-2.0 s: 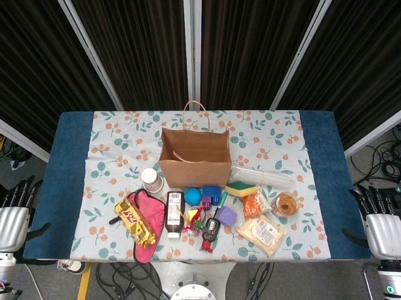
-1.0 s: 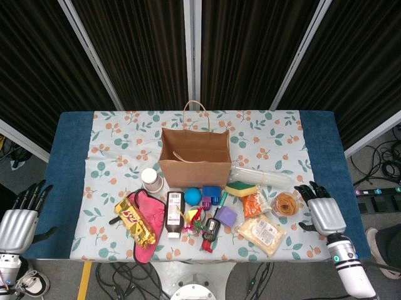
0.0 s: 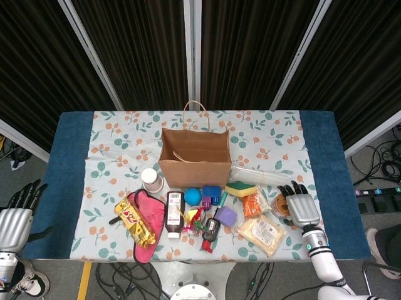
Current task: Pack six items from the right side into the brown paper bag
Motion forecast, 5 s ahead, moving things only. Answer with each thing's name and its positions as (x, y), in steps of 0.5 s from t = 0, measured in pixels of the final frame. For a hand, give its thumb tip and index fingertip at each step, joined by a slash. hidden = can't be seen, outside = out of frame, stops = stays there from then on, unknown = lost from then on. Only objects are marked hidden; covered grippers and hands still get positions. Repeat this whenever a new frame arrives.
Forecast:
clear tub of rubber bands: (284, 205) (286, 206) (282, 191) (262, 155) (212, 139) (202, 145) hidden hidden hidden hidden hidden
left robot hand: (52, 227)/(47, 184) (52, 229)/(47, 186) (52, 228)/(47, 185) (52, 226)/(46, 182) (42, 221)/(32, 178) (43, 222)/(33, 178) (46, 222)/(36, 179) (57, 226)/(51, 182) (61, 229)/(60, 184) (61, 223)/(60, 181) (63, 224)/(61, 182)
right robot hand: (284, 220)/(278, 186) (284, 218)/(280, 192) (280, 205)/(276, 177) (260, 175)/(255, 141) (214, 156)/(201, 124) (204, 158)/(187, 127) (204, 154)/(185, 122) (258, 156)/(256, 111) (274, 198)/(271, 166) (244, 204)/(239, 178) (242, 199)/(241, 185)

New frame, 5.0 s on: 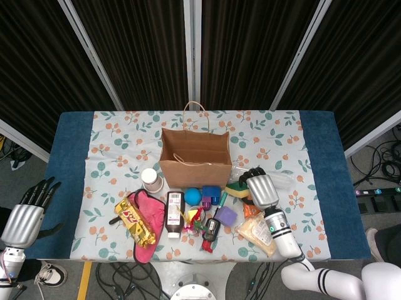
green and yellow sponge: (241, 189) (244, 184) (270, 164) (217, 151) (200, 145) (190, 165) stops
left robot hand: (63, 224)/(61, 182) (64, 226)/(63, 184) (71, 226)/(70, 183) (68, 221)/(66, 179) (67, 219)/(65, 177) (68, 217)/(65, 175) (71, 219)/(69, 176) (71, 224)/(70, 181) (72, 223)/(71, 181) (72, 223)/(70, 180) (71, 221)/(68, 179)
right robot hand: (242, 199)/(241, 185) (251, 197)/(247, 184) (278, 186)/(276, 167) (226, 166)/(224, 149) (208, 159)/(206, 143) (196, 161)/(194, 134) (261, 159)/(264, 130) (287, 208)/(283, 180) (272, 211)/(260, 182) (264, 209)/(251, 183) (258, 209)/(246, 186)

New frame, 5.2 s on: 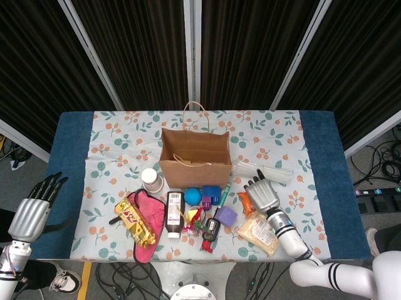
orange and white snack packet: (253, 202) (257, 189) (252, 155) (202, 147) (209, 139) (206, 149) (202, 150) (202, 150) (203, 152) (206, 159) (207, 160)
right robot hand: (256, 209)/(245, 187) (262, 197)/(249, 171) (256, 168)/(246, 134) (207, 155)/(196, 127) (213, 147)/(206, 119) (210, 153)/(201, 126) (210, 151)/(200, 118) (210, 147)/(202, 110) (192, 144)/(181, 110) (201, 150)/(188, 116) (253, 153)/(251, 120)

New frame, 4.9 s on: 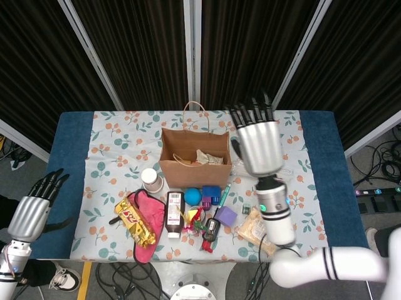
beige food packet with white label: (261, 233) (261, 233) (261, 233) (261, 233) (261, 232) (258, 226) (255, 221) stops
small shiny green box: (246, 209) (246, 209) (246, 209) (246, 209) (246, 209) (242, 207) (237, 204) stops
left robot hand: (71, 219)/(69, 175) (74, 222)/(72, 179) (74, 224)/(71, 181) (71, 224)/(67, 181) (69, 223)/(65, 180) (67, 223)/(63, 179) (66, 222)/(62, 179) stops
right robot hand: (232, 140)/(226, 107) (285, 207)/(282, 169) (284, 251)/(274, 210) (272, 256)/(256, 217) (269, 255)/(254, 216) (268, 247)/(254, 209) (267, 244)/(253, 205) (262, 247)/(249, 208) (258, 240)/(249, 204) (256, 237)/(249, 208) (256, 233)/(252, 210)

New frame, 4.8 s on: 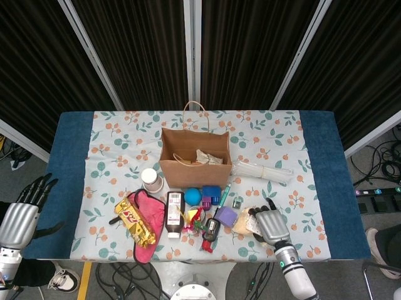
beige food packet with white label: (253, 224) (254, 213) (246, 158) (206, 148) (183, 149) (189, 159) stops
roll of clear plastic bags: (262, 172) (262, 172) (262, 172) (262, 172) (262, 172) (262, 172) (262, 172) (262, 172) (262, 172) (262, 172) (271, 164)
left robot hand: (63, 223)/(58, 179) (66, 222)/(61, 179) (66, 221)/(60, 178) (62, 218)/(55, 174) (59, 216)/(51, 172) (62, 216)/(55, 172) (70, 220)/(66, 177) (70, 220)/(67, 177) (69, 219)/(65, 176) (68, 219)/(64, 176) (72, 220)/(70, 177)
right robot hand: (254, 234)/(249, 212) (261, 226)/(256, 203) (252, 177)/(249, 148) (215, 164)/(206, 136) (193, 159)/(181, 127) (202, 148)/(191, 116) (269, 159)/(270, 121) (270, 182)/(269, 150) (260, 182)/(259, 152) (256, 180)/(255, 161) (262, 171)/(262, 155)

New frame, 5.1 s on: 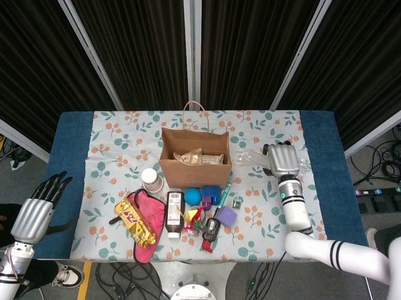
roll of clear plastic bags: (273, 162) (263, 121) (186, 128) (195, 130) (194, 141) (207, 151) (214, 155) stops
left robot hand: (73, 221)/(72, 178) (76, 222)/(74, 178) (71, 221)/(69, 178) (71, 221)/(68, 178) (71, 220)/(68, 176) (72, 220)/(70, 177) (75, 222)/(74, 179) (75, 222)/(73, 180) (69, 220)/(65, 177) (66, 219)/(61, 176) (65, 218)/(58, 176)
right robot hand: (264, 169)/(264, 153) (258, 133)/(259, 109) (193, 143)/(192, 114) (192, 140)/(207, 115) (188, 154)/(193, 123) (196, 152)/(205, 104) (246, 171)/(252, 131) (279, 205)/(271, 183) (264, 222)/(244, 203) (246, 226)/(225, 207) (238, 228)/(217, 209)

